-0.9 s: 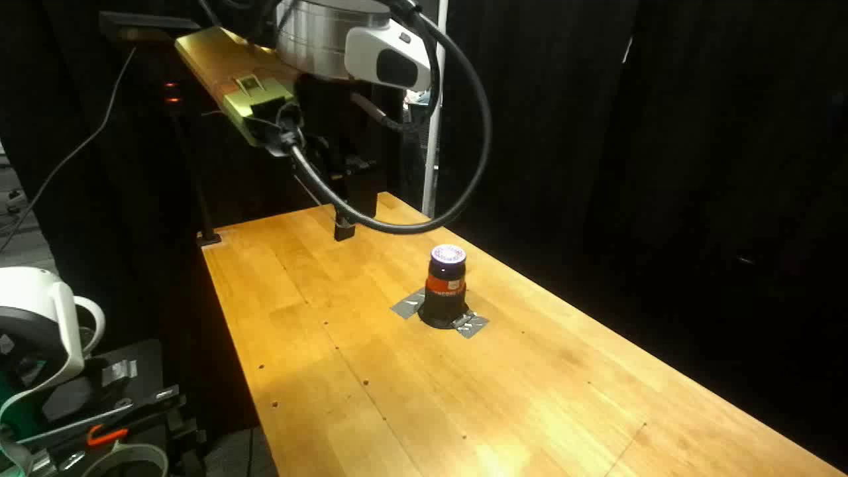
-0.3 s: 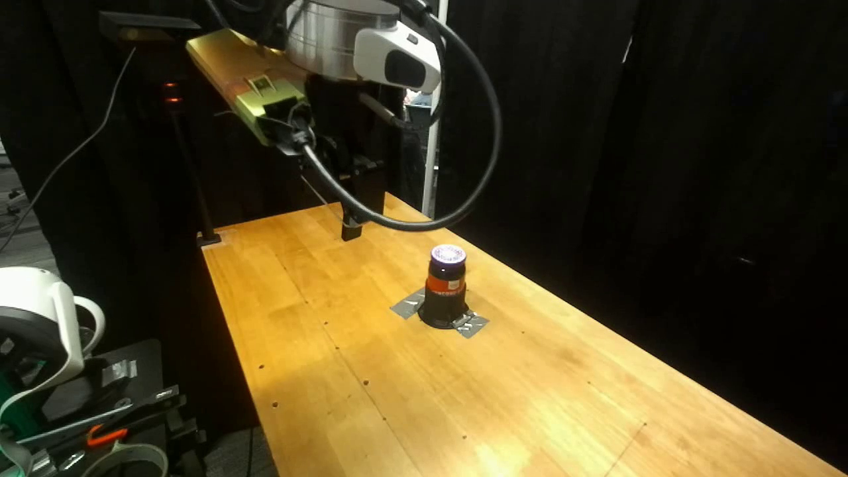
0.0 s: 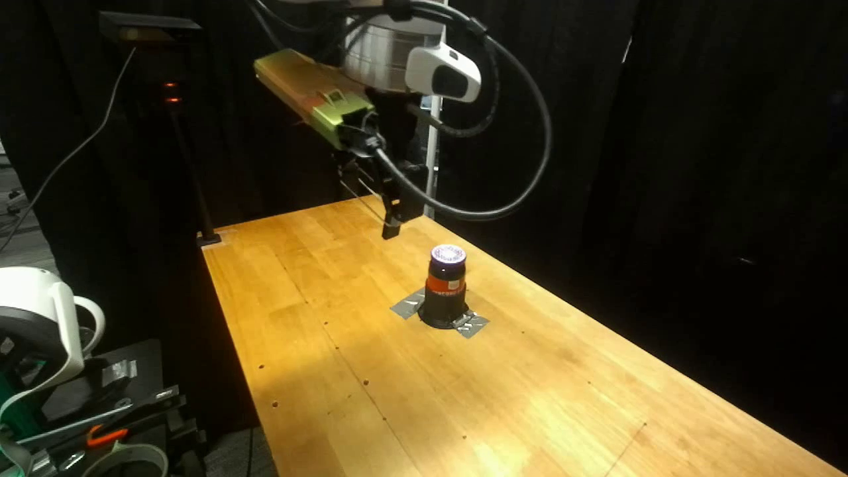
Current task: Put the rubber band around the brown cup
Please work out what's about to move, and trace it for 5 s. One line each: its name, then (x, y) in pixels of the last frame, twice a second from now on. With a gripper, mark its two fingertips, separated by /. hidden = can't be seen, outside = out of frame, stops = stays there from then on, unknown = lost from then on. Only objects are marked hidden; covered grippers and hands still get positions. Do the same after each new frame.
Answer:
rubber band: (368, 204) (437, 223) (448, 228) (452, 236) (459, 247) (456, 254) (447, 258) (442, 260) (439, 263) (439, 268) (439, 272)
gripper: (388, 237)/(350, 199) (454, 250)/(415, 223) (472, 252)/(437, 229) (467, 259)/(434, 240) (473, 267)/(441, 250) (472, 277)/(440, 260) (460, 277)/(427, 260) (454, 282)/(421, 265) (449, 283)/(416, 265) (441, 287)/(410, 269) (431, 290)/(418, 282)

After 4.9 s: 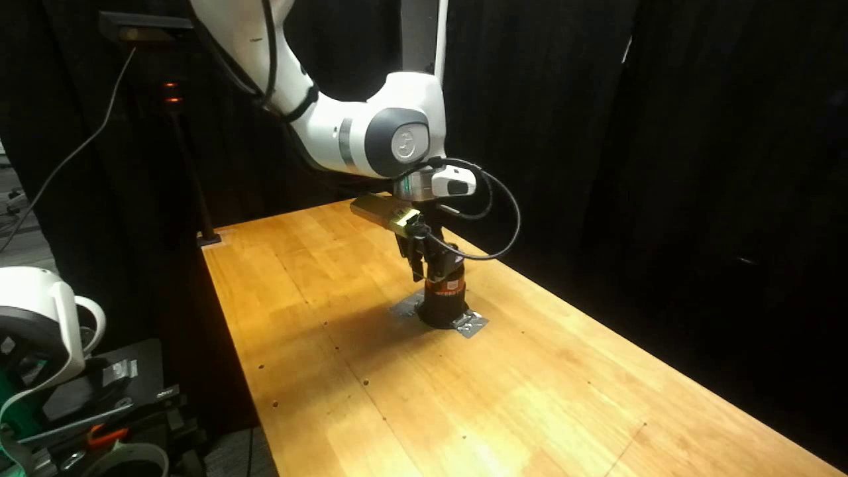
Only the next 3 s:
gripper: (436, 289)/(418, 278) (417, 293)/(413, 291) (427, 277)/(421, 275) (433, 240)/(427, 239) (414, 272)/(408, 271) (417, 308)/(412, 307) (415, 264)/(410, 263)

